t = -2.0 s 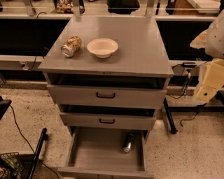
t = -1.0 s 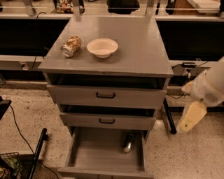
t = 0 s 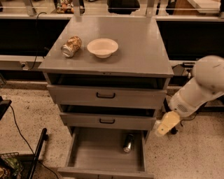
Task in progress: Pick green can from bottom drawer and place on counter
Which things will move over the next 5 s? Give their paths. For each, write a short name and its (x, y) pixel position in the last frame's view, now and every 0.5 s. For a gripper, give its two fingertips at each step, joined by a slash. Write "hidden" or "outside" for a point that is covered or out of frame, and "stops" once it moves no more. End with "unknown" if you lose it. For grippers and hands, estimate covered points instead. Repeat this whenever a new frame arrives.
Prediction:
robot gripper with yellow fingers: (157, 135)/(166, 113) (149, 141)/(158, 121) (140, 144)/(150, 127) (132, 146)/(143, 133) (125, 153)/(130, 144) (125, 151)/(132, 143) (124, 151)/(131, 143) (124, 145)/(128, 141) (123, 141)/(126, 138) (118, 139)/(122, 137) (114, 138)/(118, 136)

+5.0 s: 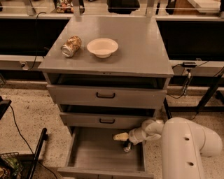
green can: (128, 143) (128, 143) (128, 143) (128, 143) (128, 143) (128, 143) (126, 143) (125, 142) (124, 141) (124, 141) (123, 138)
robot gripper with yellow fingers: (114, 138)/(118, 136) (115, 140)/(118, 138) (117, 142)/(120, 140) (117, 143)/(121, 141) (116, 144)/(120, 141) (116, 144)/(120, 142) (117, 145)/(122, 142) (118, 146)/(123, 142) (118, 146)/(124, 142) stops

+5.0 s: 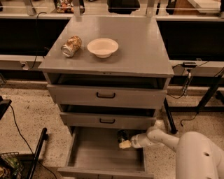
green can: (123, 138) (121, 141) (121, 147) (124, 146) (128, 145) (138, 138) (147, 130) (152, 125) (149, 124) (141, 113) (131, 91)
robot gripper with yellow fingers: (120, 146)/(125, 142) (120, 151)/(127, 144) (124, 158)/(129, 146) (128, 158)/(132, 145) (131, 158)/(135, 143) (140, 152)/(145, 137) (149, 145)/(154, 130) (154, 140)/(158, 123) (152, 139)/(156, 121) (145, 129)/(149, 109) (138, 108)/(140, 86)

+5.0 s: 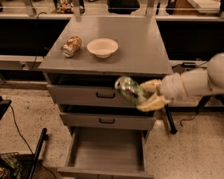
green can: (131, 91) (127, 70) (126, 53) (134, 47) (139, 47) (142, 50) (142, 52) (142, 54) (141, 56) stops
robot gripper with yellow fingers: (138, 108)/(140, 86) (133, 87)/(137, 66) (133, 69)/(138, 50) (141, 62)/(147, 46) (145, 61)/(151, 46) (148, 62)/(152, 49) (148, 64)/(153, 50) (148, 66)/(152, 52) (146, 66)/(151, 52) (145, 70)/(154, 50) (149, 71)/(158, 51)

